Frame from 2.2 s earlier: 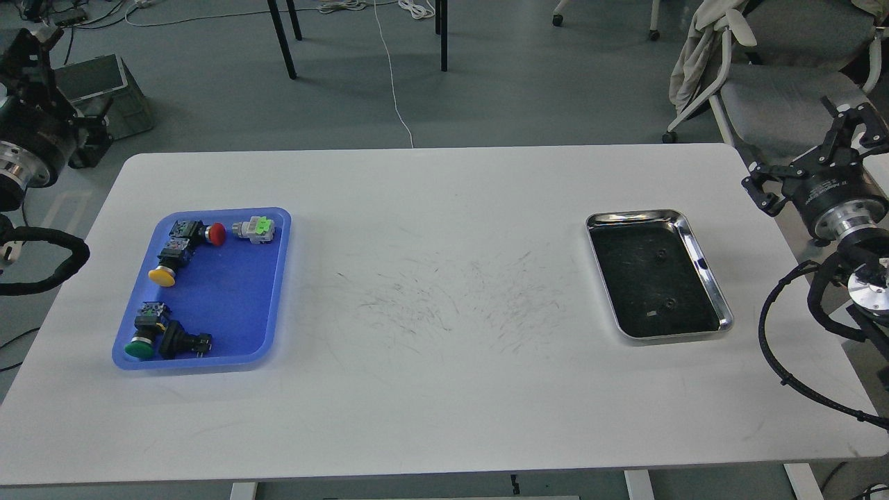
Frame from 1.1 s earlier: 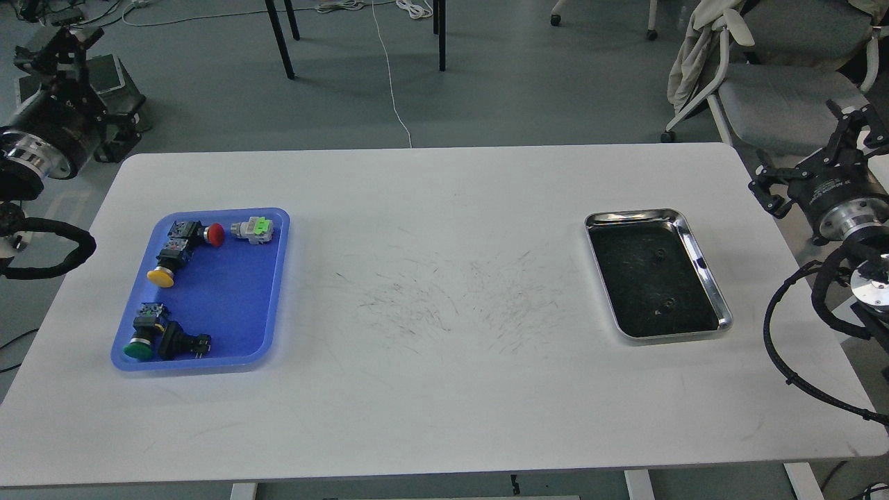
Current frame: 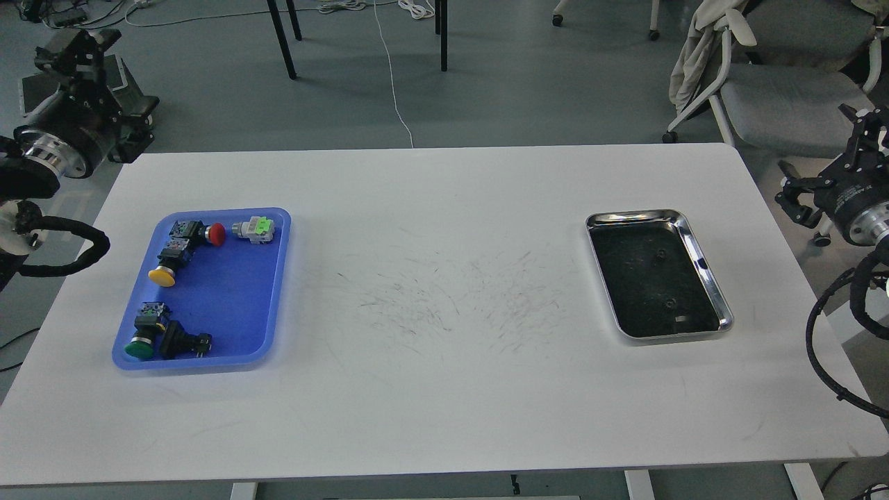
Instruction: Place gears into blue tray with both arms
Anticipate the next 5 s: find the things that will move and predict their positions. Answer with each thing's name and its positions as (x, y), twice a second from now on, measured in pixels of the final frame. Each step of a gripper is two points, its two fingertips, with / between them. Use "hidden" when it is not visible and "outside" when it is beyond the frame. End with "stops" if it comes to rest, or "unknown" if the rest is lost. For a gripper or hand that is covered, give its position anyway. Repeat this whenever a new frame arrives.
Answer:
robot's left gripper: (114, 34)/(153, 95) (113, 32)/(151, 93) (106, 28)/(144, 90) (105, 28)/(144, 90) (105, 27)/(144, 88) (100, 21)/(140, 83) (87, 11)/(129, 76) (79, 6)/(122, 71) stops
robot's right gripper: (852, 108)/(794, 160) (852, 98)/(827, 159) (803, 91)/(801, 151) (826, 59)/(834, 109) (745, 114)/(791, 130) (699, 186)/(748, 177) (684, 227)/(728, 216) (660, 250)/(699, 241) (656, 255)/(689, 247) (658, 259)/(686, 252) (652, 255)/(673, 250)

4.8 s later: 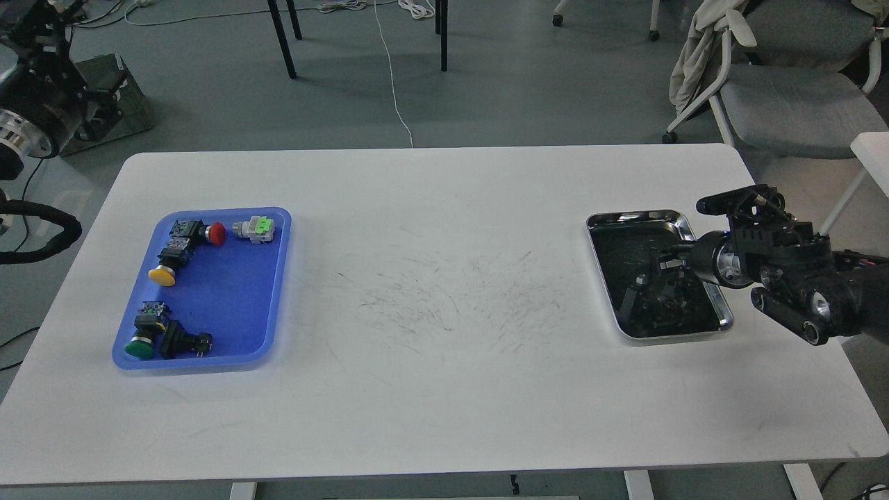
small black gear: (661, 253) (658, 253) (658, 248) (645, 205) (572, 132) (445, 138) (424, 200) (408, 259) (418, 292) (436, 300) hidden
robot's left gripper: (76, 3)/(119, 69) (74, 3)/(118, 68) (73, 3)/(117, 68) (70, 3)/(113, 68) outside/(84, 47) outside/(51, 31) outside/(31, 24) outside/(20, 18) outside stops
robot's right gripper: (655, 255)/(678, 249) (655, 257)/(669, 254) (663, 261)/(664, 261) (659, 221)/(659, 221) (578, 124)/(578, 124) (447, 140)/(448, 140) (428, 194)/(428, 194) (410, 261)/(411, 260) (419, 293)/(419, 291) (417, 303)/(426, 283) (408, 282)/(428, 251)

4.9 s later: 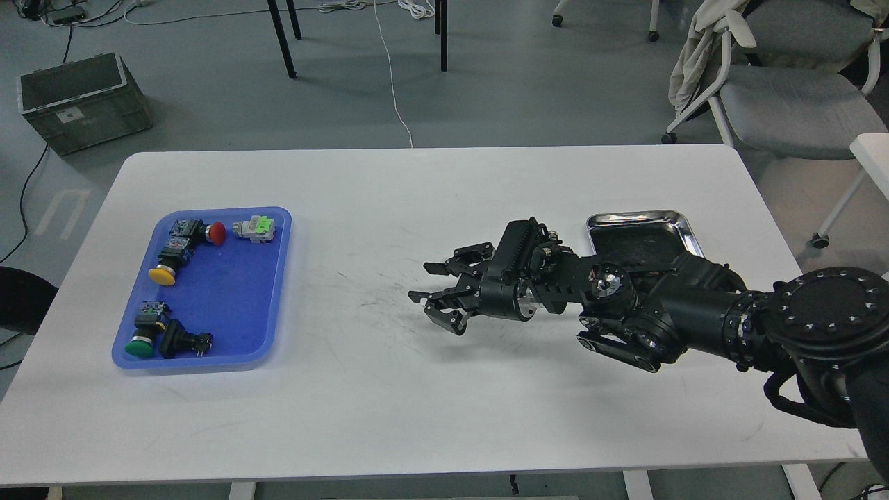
robot's left gripper: outside outside/(66, 45) (180, 59)/(171, 109) (276, 131)/(252, 149) (373, 243)/(342, 221) (442, 266)/(415, 223) (501, 301)/(480, 253) (478, 270)/(455, 220) (486, 303)/(470, 246) (498, 307)/(480, 258) (476, 316)/(462, 273)
robot's right gripper: (415, 302)/(431, 270) (404, 141)/(438, 134) (644, 19)/(662, 55) (825, 49)/(823, 99) (858, 75)/(856, 126) (859, 76)/(857, 126) (865, 75)/(863, 125) (864, 81)/(862, 130) (872, 75)/(870, 127) outside outside

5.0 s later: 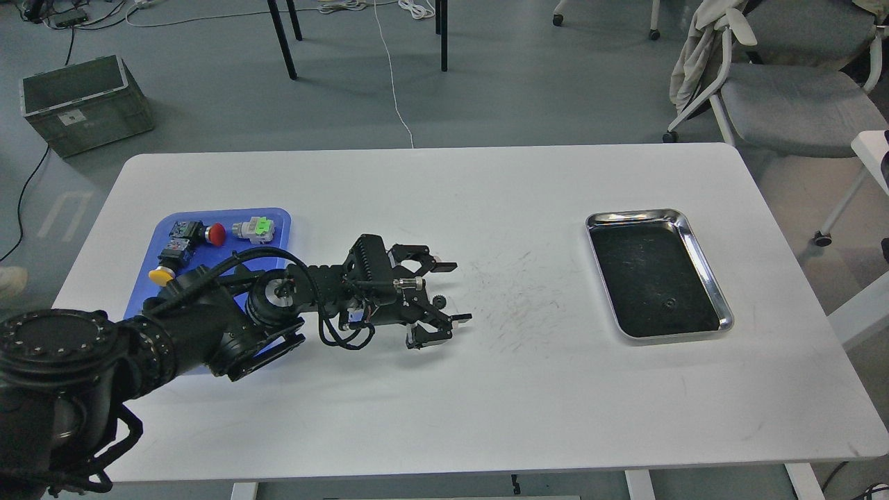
small black gear: (439, 301) (439, 301) (439, 301) (439, 301) (438, 301) (438, 301) (405, 252) (256, 217) (215, 275) (215, 293) (209, 303)
robot's left gripper: (474, 316)/(461, 274) (459, 313)/(449, 279) (457, 310)/(448, 282) (445, 317)/(438, 291) (438, 312)/(435, 301) (436, 310)/(435, 306) (412, 259)/(411, 255) (270, 212)/(268, 209) (218, 274)/(216, 271) (224, 297)/(221, 292) (222, 303)/(210, 282)

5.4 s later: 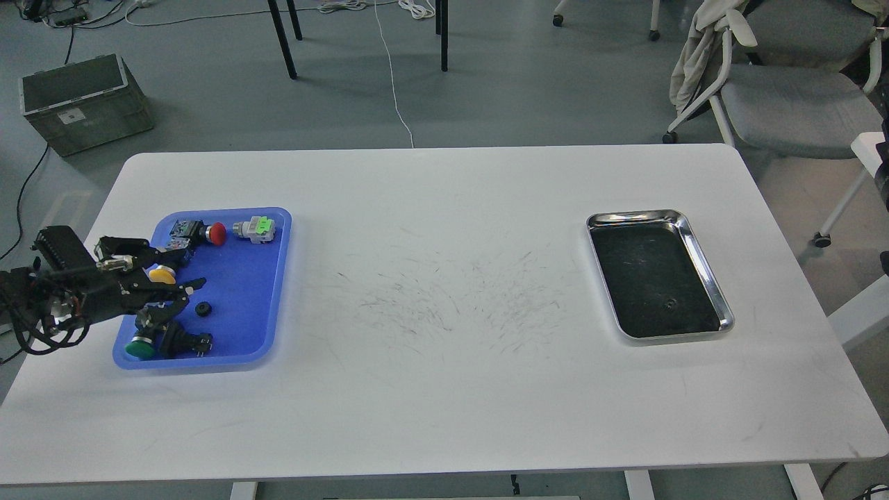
robot's left gripper: (210, 293)/(189, 262) (139, 100)/(89, 87) (46, 1)/(22, 38) outside/(84, 44) outside/(133, 48) outside/(123, 49) outside/(121, 49) outside/(115, 45) stops
robot's right gripper: outside (844, 103)/(850, 152) (772, 113)/(787, 156) (698, 180)/(736, 193) (700, 246)/(743, 232) (672, 288)/(704, 274) (675, 303)/(703, 291) (666, 318)/(690, 305) (674, 319)/(688, 311) (674, 313)/(695, 303) (666, 307)/(688, 296)

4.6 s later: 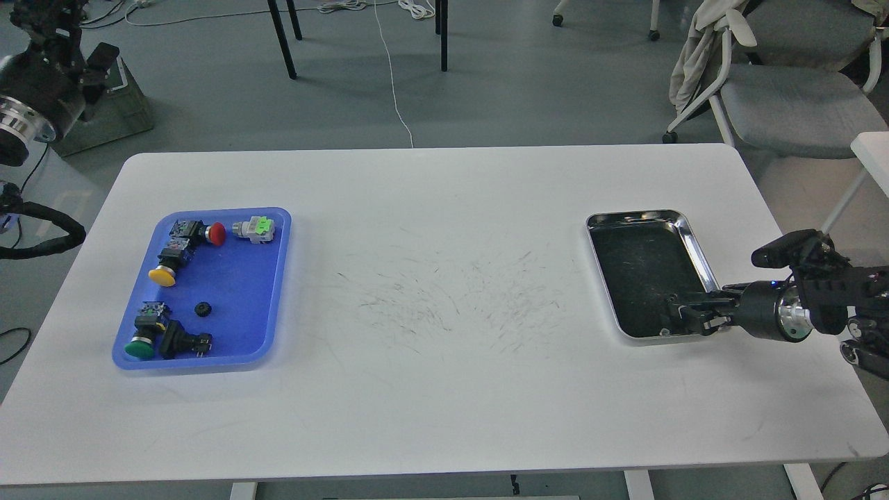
small black gear: (671, 303) (671, 303) (670, 301) (665, 256) (606, 102) (507, 105) (460, 138) (430, 219) (431, 272) (419, 294) (418, 324)
robot's left gripper: outside/(111, 44) outside/(110, 42) outside/(112, 42) outside/(107, 36) outside/(89, 24) outside/(60, 3) outside outside outside outside outside
robot's right gripper: (673, 313)/(695, 302) (666, 305)/(682, 297) (671, 308)/(672, 308) (669, 257)/(670, 256) (614, 103)/(615, 103) (500, 100)/(500, 99) (468, 135)/(468, 135) (429, 219)/(430, 219) (435, 271)/(436, 270) (420, 291)/(420, 291) (419, 327)/(420, 324)

